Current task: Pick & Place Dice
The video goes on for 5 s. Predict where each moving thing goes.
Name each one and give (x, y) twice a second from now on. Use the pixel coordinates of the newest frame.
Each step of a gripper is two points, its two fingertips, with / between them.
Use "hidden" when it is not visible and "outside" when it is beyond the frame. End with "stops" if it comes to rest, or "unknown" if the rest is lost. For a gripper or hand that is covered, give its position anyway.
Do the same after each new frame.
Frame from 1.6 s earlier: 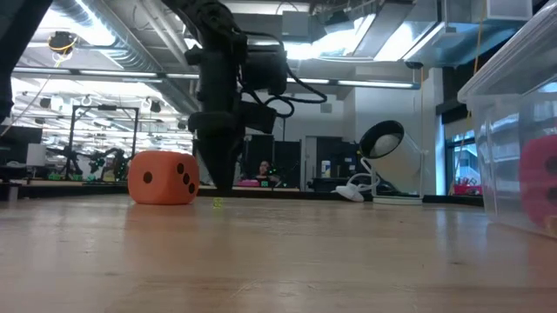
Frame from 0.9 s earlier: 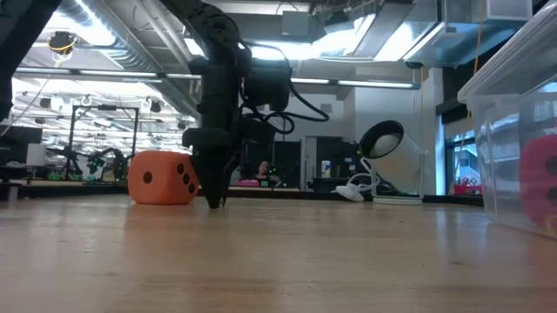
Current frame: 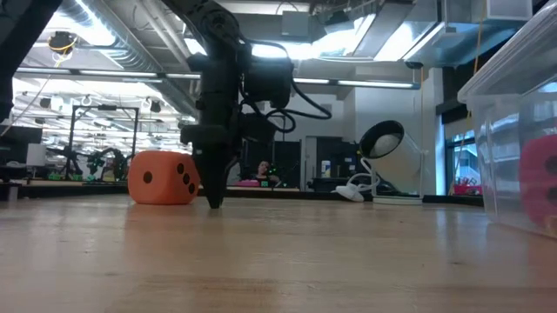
robot's left gripper: (212, 203)/(212, 203) (245, 165)/(245, 164) outside outside outside outside outside outside outside outside outside

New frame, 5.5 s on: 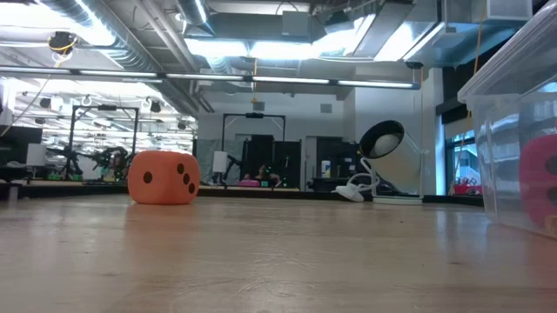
robot's left gripper: outside outside outside outside outside outside outside outside outside outside (161, 35)/(169, 29)

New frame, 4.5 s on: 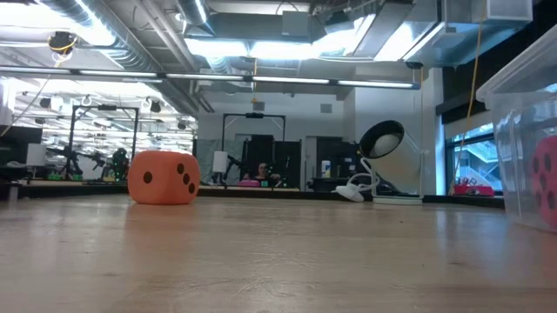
robot's left gripper: outside (161, 35)/(169, 29) (178, 68)/(181, 72) (176, 106)/(173, 112) (171, 129)/(159, 135) (167, 131)/(155, 141) (162, 136)/(146, 144) (167, 145)/(147, 162) (166, 168)/(143, 192) (162, 174)/(148, 188) (153, 177)/(146, 191)

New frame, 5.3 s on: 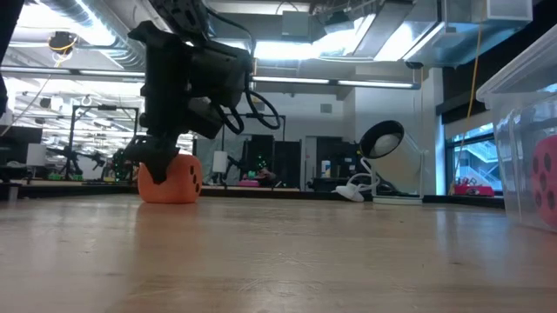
large orange foam die: (170, 178) (199, 170) (262, 67) hidden hidden hidden hidden hidden hidden hidden hidden
robot's left gripper: (158, 176)/(151, 190) (192, 150)/(193, 155) (243, 80)/(251, 68) outside outside outside outside outside outside outside outside

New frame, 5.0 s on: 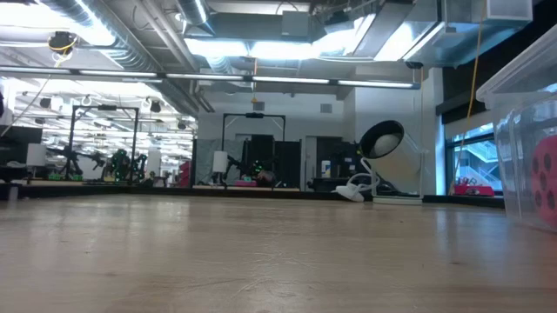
robot's left gripper: outside outside outside outside outside (142, 37)/(137, 14) (140, 66)/(134, 44) (144, 84)/(140, 64) stops

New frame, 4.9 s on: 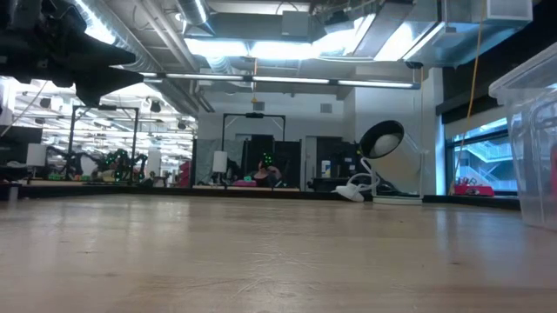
robot's right gripper: outside outside outside outside outside/(352, 5) (398, 4)/(395, 30) (422, 22)/(416, 46) (424, 54)/(419, 73) (427, 80)/(423, 92) (417, 94)/(415, 98) (421, 68)/(416, 74)

